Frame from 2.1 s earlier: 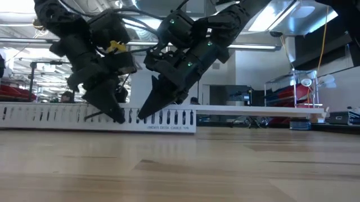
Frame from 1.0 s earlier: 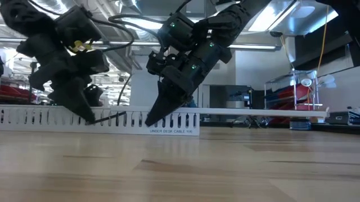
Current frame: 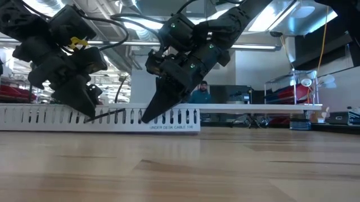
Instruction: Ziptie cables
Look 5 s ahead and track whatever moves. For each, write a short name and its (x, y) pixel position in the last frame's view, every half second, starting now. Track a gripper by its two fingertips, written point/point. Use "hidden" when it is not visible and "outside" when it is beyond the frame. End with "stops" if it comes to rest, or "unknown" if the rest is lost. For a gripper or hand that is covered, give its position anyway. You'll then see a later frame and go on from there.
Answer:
white slotted cable duct: (84, 118) (86, 118) (89, 118) (96, 115) (101, 110) (103, 105) (109, 105) (104, 107) (98, 111) (94, 115) (91, 119)
long white duct cover: (205, 106) (209, 107) (211, 110) (213, 105) (218, 101) (220, 111) (232, 111) (231, 111) (229, 111) stops
black zip tie: (110, 113) (110, 113) (112, 116) (117, 113) (120, 107) (121, 105) (121, 102) (116, 104) (113, 107) (111, 112) (110, 117)
robot's left gripper: (105, 121)/(99, 119) (108, 124)/(102, 123) (109, 124)/(103, 122) (110, 123)/(105, 121) (117, 112)/(109, 108) (118, 111)/(112, 105) (123, 104)/(117, 98) (103, 118)/(95, 112) (107, 112)/(99, 106) (105, 113)/(97, 108) (89, 107)/(75, 103)
robot's right gripper: (139, 113)/(143, 118) (135, 119)/(140, 126) (130, 120)/(135, 124) (144, 114)/(148, 117) (147, 111)/(150, 115) (147, 112)/(150, 116) (144, 91)/(148, 97) (138, 86)/(142, 93) (119, 90)/(130, 93) (120, 98)/(133, 98) (120, 111)/(132, 108)

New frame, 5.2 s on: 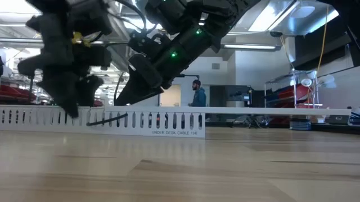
long white duct cover: (227, 110) (228, 110) (227, 110) (223, 110) (219, 110) (214, 110) stops
black zip tie: (110, 119) (112, 117) (110, 116) (107, 116) (104, 116) stops
robot's left gripper: (90, 117)/(75, 118) (98, 130)/(85, 130) (109, 112)/(98, 107) (102, 115)/(88, 109) (97, 121)/(79, 113) (102, 101)/(83, 93) (89, 116)/(71, 112) (83, 101)/(65, 96) (85, 86)/(63, 72) (75, 105)/(55, 98) (82, 105)/(65, 104)
robot's right gripper: (120, 112)/(132, 109) (120, 112)/(133, 110) (116, 108)/(129, 107) stops

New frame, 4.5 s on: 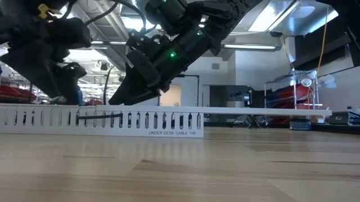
long white duct cover: (214, 110) (214, 110) (214, 110) (214, 110) (214, 110) (213, 110) (207, 110) (193, 110) (173, 110) (158, 109) (162, 109)
black zip tie: (101, 116) (101, 116) (102, 116) (102, 116) (102, 116) (102, 116) (97, 117) (93, 119) (95, 120) (98, 122) (101, 124)
robot's left gripper: (75, 105)/(55, 98) (82, 105)/(65, 104) (82, 122)/(64, 120) (88, 119)/(74, 118) (88, 120)/(75, 118) (88, 120)/(75, 118) (87, 121)/(74, 119) (90, 127)/(77, 127) (91, 127)/(78, 127) (95, 126)/(81, 125) (88, 106)/(72, 103)
robot's right gripper: (114, 107)/(128, 108) (114, 107)/(128, 108) (114, 107)/(128, 108) (112, 104)/(126, 105) (149, 96)/(154, 101) (148, 108)/(152, 113) (143, 111)/(147, 114) (120, 108)/(127, 111) (95, 102)/(104, 107) (93, 111)/(102, 114) (109, 127)/(117, 126)

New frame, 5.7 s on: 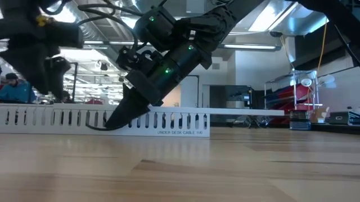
long white duct cover: (169, 109) (169, 109) (161, 109) stops
robot's left gripper: (62, 99)/(47, 95) (69, 105)/(52, 105) (56, 108)/(33, 100) (51, 104)/(26, 91) (55, 93)/(29, 72) (30, 101)/(6, 87) (45, 111)/(27, 106) (38, 102)/(20, 94) outside (85, 54)/(75, 48) (56, 111)/(41, 106)

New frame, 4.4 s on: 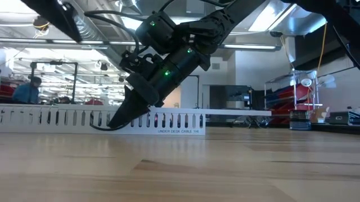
white slotted cable duct: (90, 120) (90, 120) (88, 120) (95, 119) (104, 118) (111, 117) (117, 119) (118, 120) (118, 120) (119, 120) (137, 118)
long white duct cover: (163, 110) (162, 110) (159, 110) (165, 110) (173, 110) (177, 109) (172, 109) (171, 109) (172, 109) (171, 108) (168, 107)
black zip tie: (107, 126) (108, 126) (107, 126) (115, 124) (129, 121) (140, 120) (145, 119) (145, 119) (146, 118) (149, 118) (165, 117)
robot's left gripper: (80, 41)/(70, 33) (60, 109)/(45, 104) (46, 113)/(29, 107) (43, 127)/(29, 125) (70, 117)/(63, 116) (75, 119)/(70, 119) (80, 127)/(75, 128) (82, 128)/(75, 128) (63, 109)/(49, 107) (51, 129)/(40, 130) (72, 124)/(63, 124)
robot's right gripper: (112, 127)/(120, 125) (112, 127)/(120, 126) (112, 127)/(120, 125) (114, 125)/(122, 124) (127, 104)/(130, 104) (110, 109)/(114, 109) (94, 108)/(100, 109) (90, 109)/(97, 111) (93, 113)/(100, 114) (93, 113)/(100, 115) (81, 101)/(90, 105)

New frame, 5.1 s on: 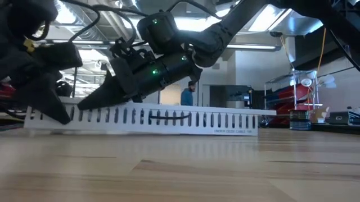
white slotted cable duct: (142, 118) (144, 119) (145, 120) (151, 120) (161, 120) (165, 120) (165, 120) (161, 119) (154, 118) (151, 119) (150, 120)
long white duct cover: (168, 107) (168, 108) (169, 109) (169, 109) (169, 108) (169, 108) (169, 108) (165, 107) (159, 106) (156, 106) (155, 108)
black zip tie: (169, 117) (172, 118) (173, 119) (179, 119) (187, 119) (191, 119) (191, 119) (187, 118) (181, 116) (178, 116) (178, 118)
robot's left gripper: (79, 123)/(71, 122) (79, 127)/(69, 125) (51, 119)/(34, 120) (58, 127)/(47, 127) (75, 126)/(64, 127) (78, 126)/(68, 126) (79, 126)/(71, 126) (77, 127)/(70, 125) (59, 123)/(48, 120) (54, 123)/(38, 121) (44, 115)/(29, 117)
robot's right gripper: (80, 99)/(89, 103) (84, 104)/(93, 107) (86, 108)/(95, 110) (86, 107)/(94, 110) (80, 101)/(91, 104) (81, 102)/(92, 105) (80, 105)/(91, 108) (77, 104)/(90, 109) (79, 82)/(92, 89) (88, 84)/(99, 89) (108, 82)/(116, 85)

